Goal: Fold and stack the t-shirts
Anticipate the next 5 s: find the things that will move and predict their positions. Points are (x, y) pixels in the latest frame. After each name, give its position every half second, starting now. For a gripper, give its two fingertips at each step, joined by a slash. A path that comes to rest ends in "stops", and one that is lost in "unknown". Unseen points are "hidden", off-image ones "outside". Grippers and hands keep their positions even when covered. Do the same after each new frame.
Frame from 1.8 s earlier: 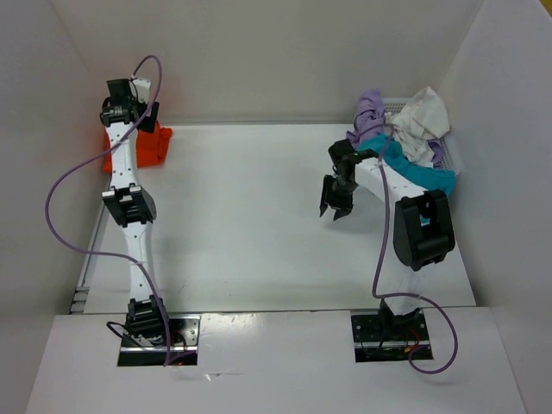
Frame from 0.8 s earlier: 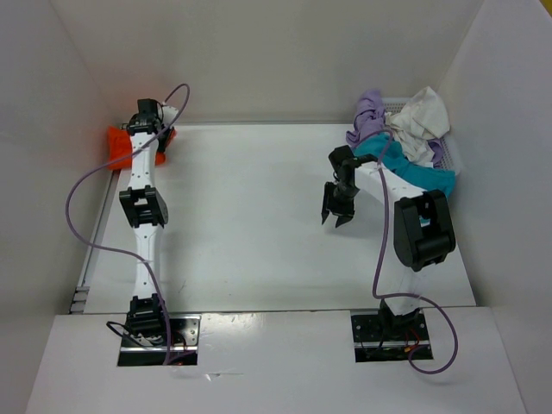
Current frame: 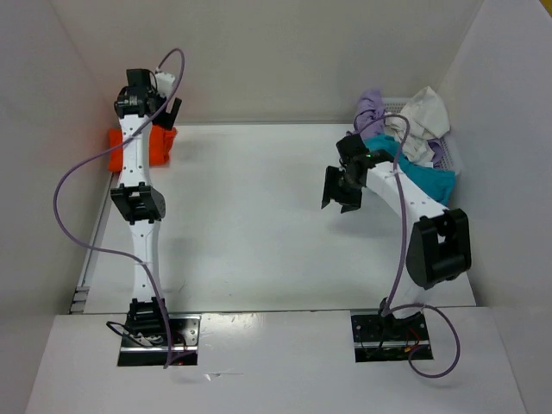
teal t-shirt: (402, 171) (402, 171) (402, 171) (402, 171) (402, 171) (402, 169) (402, 161) (402, 154) (388, 134) (354, 122) (284, 162)
left gripper: (148, 124)/(170, 129) (224, 188)/(244, 174) (267, 231)/(291, 207) (260, 232)/(288, 210) (255, 227)/(284, 206) (247, 220)/(276, 198) (233, 207)/(259, 182) (218, 193)/(242, 166) (189, 177)/(212, 165) (156, 164)/(180, 170) (143, 170)/(170, 175)
right gripper: (322, 208)/(341, 213) (355, 190)/(373, 197) (380, 178)/(398, 186) (387, 171)/(404, 180) (389, 159)/(406, 167) (391, 145)/(407, 153) (396, 130)/(407, 135) (401, 114)/(406, 118) (393, 79)/(396, 83) (363, 48)/(366, 53) (289, 84)/(296, 88)

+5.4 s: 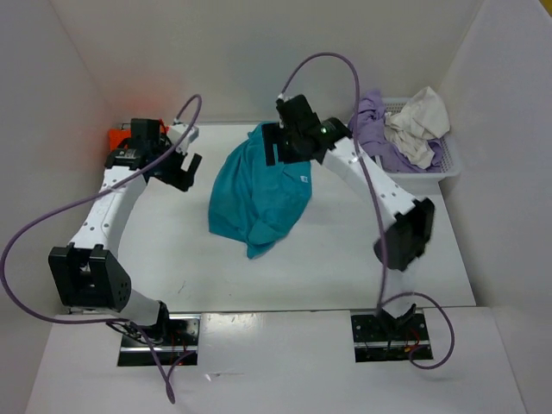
teal t-shirt: (261, 189) (261, 187) (261, 187) (261, 187) (270, 184) (282, 181) (285, 171) (268, 173) (259, 191) (267, 214) (268, 217)
left gripper: (162, 181)/(187, 191) (203, 229)/(227, 203) (201, 230)/(225, 204) (217, 235)/(243, 212) (239, 251)/(268, 238) (236, 240)/(256, 235) (202, 183)/(207, 182) (176, 154)/(180, 153) (170, 166)/(174, 165) (177, 206)/(182, 204) (186, 199)/(196, 194)
right gripper: (269, 165)/(288, 163) (262, 234)/(283, 232) (250, 240)/(266, 238) (280, 219)/(285, 221) (326, 202)/(330, 205) (363, 182)/(366, 185) (384, 145)/(387, 149) (378, 126)/(381, 130) (366, 126)/(370, 130) (361, 161)/(364, 164) (342, 169)/(346, 171)

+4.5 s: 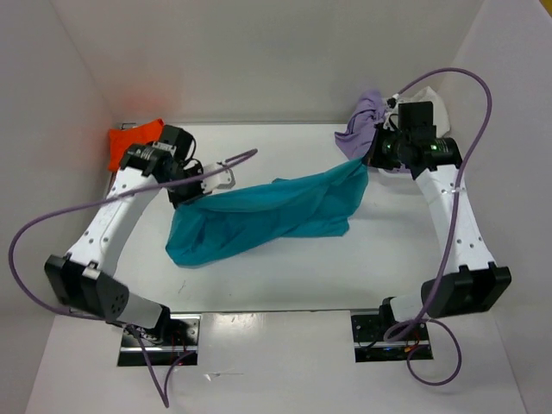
left gripper: (177, 206)/(181, 205) (185, 199)/(195, 194) (194, 198)/(208, 191) (205, 225)/(215, 222) (206, 231)/(216, 230) (207, 232)/(216, 230) (207, 233)/(218, 230) (206, 230)/(221, 227) (202, 211)/(219, 202) (205, 221)/(217, 216) (207, 232)/(214, 230)
right gripper: (362, 160)/(366, 164) (344, 168)/(347, 170) (329, 174)/(332, 176) (329, 174)/(332, 176) (329, 176)/(332, 177) (329, 178)/(332, 178) (329, 179)/(332, 180) (329, 181)/(332, 183) (329, 184)/(332, 186) stops

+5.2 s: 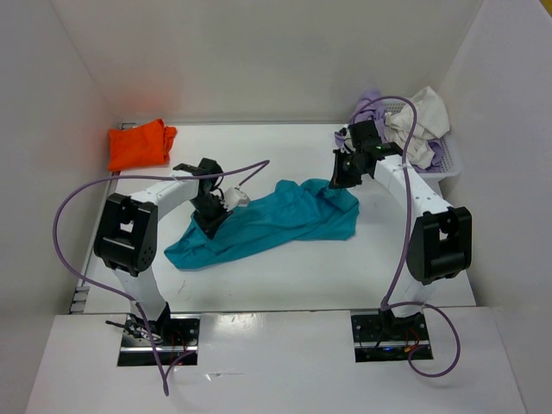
teal t-shirt: (268, 223) (273, 131) (262, 138) (256, 217) (255, 221) (255, 216) (254, 212) (254, 212) (252, 212) (246, 213) (246, 213)
left gripper: (209, 237)/(213, 237) (167, 106)/(171, 103) (178, 165)/(182, 165) (160, 245)/(164, 247) (159, 250)/(163, 252) (159, 238)/(165, 240) (155, 226)/(169, 234) (145, 231)/(164, 243) (147, 245)/(162, 255) (145, 237)/(158, 243) (135, 197)/(152, 205)
right gripper: (329, 187)/(332, 189) (373, 50)/(376, 56) (342, 155)/(345, 158) (322, 249)/(326, 251) (313, 234)/(317, 236) (311, 215)/(319, 216) (311, 203)/(326, 205) (328, 228)/(342, 234) (333, 247)/(339, 251) (333, 235)/(339, 239) (316, 175)/(328, 179)

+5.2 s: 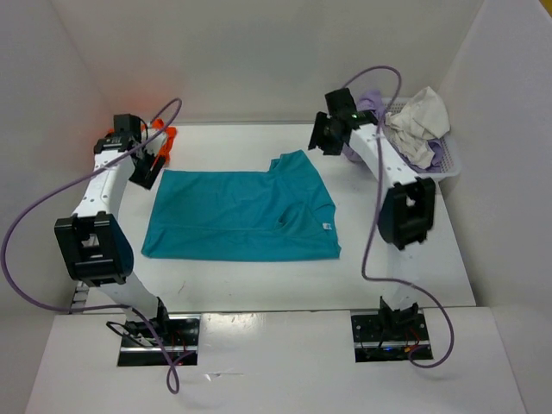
teal t-shirt: (246, 213) (246, 213) (246, 213) (245, 213) (243, 217) (241, 227) stops
left gripper: (131, 180)/(150, 189) (148, 172)/(169, 177) (160, 170)/(174, 174) (166, 173)/(170, 174) (161, 183)/(165, 184) (154, 201)/(158, 202) (154, 214)/(158, 215) (149, 218)/(157, 221) (144, 221)/(155, 227) (143, 221)/(155, 228) (148, 213)/(161, 220)
right gripper: (309, 149)/(324, 154) (294, 151)/(312, 156) (294, 157)/(306, 159) (297, 159)/(302, 160) (300, 168)/(304, 169) (308, 198)/(312, 199) (307, 224)/(312, 225) (293, 214)/(298, 215) (279, 200)/(284, 200) (279, 234)/(283, 234) (285, 235)/(292, 236)

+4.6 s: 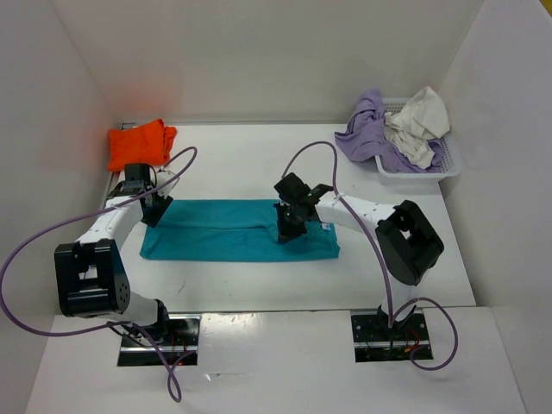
left gripper: (143, 222)/(154, 228) (150, 209)/(163, 217) (165, 202)/(182, 208) (243, 236)/(273, 219) (264, 251)/(295, 236) (261, 247)/(293, 232) (263, 257)/(294, 243) (266, 259)/(294, 249) (267, 254)/(281, 250) (263, 255)/(273, 251) (265, 254)/(297, 243)
right gripper: (279, 242)/(283, 242) (287, 233)/(295, 234) (295, 226)/(306, 227) (305, 240)/(311, 242) (308, 252)/(315, 254) (309, 246)/(316, 248) (320, 232)/(328, 234) (324, 218)/(333, 222) (326, 211)/(332, 214) (328, 203)/(333, 205) (327, 199)/(339, 206)

